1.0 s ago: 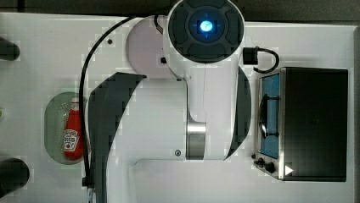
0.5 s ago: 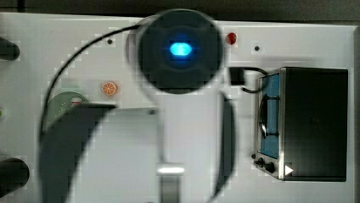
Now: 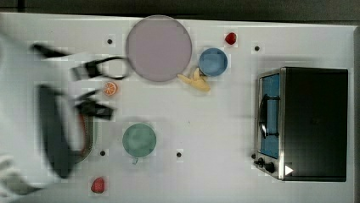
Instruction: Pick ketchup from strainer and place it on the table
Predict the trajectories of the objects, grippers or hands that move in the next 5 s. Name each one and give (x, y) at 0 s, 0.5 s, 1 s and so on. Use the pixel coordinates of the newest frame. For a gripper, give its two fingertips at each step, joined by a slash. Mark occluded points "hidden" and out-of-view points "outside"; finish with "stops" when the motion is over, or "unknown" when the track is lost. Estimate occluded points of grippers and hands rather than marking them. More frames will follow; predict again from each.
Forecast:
red ketchup bottle: (74, 130) (74, 130) (74, 130) (74, 129) (75, 129) (74, 129) (73, 129) (65, 106) (56, 81) hidden hidden
gripper: (108, 111)/(73, 97) (47, 147)/(13, 147) (55, 144)/(26, 145) (76, 149)/(51, 147) (80, 145)/(55, 143) (82, 144)/(64, 141) (80, 147)/(62, 145) (53, 133)/(31, 129) (75, 97)/(51, 91) (176, 75)/(156, 65) (242, 107)/(226, 96)

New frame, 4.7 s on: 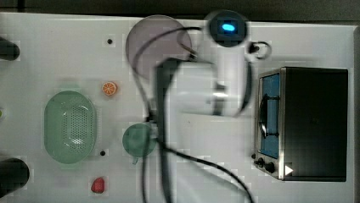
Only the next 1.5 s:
gripper: (218, 85)/(200, 75) (237, 115)/(222, 105) (206, 121)/(189, 113) (198, 114)/(176, 106)

